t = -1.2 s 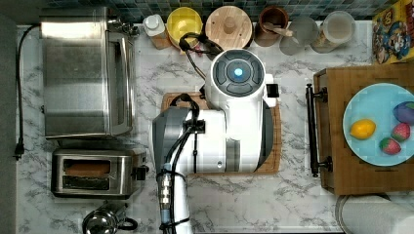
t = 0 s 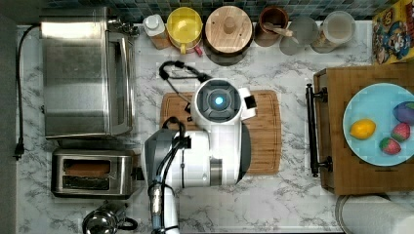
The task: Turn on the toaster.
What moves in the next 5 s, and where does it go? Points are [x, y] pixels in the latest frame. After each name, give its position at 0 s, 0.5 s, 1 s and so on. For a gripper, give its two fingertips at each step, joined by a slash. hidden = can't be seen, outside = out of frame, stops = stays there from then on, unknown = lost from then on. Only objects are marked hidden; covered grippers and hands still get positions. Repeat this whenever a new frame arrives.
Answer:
gripper: [212, 123]/[207, 120] [184, 137]/[178, 135] [164, 148]/[158, 147] [155, 166]/[150, 166] [149, 180]/[143, 181] [143, 179]/[138, 180] [147, 173]/[142, 173] [148, 171]/[143, 171] [150, 168]/[145, 168] stops

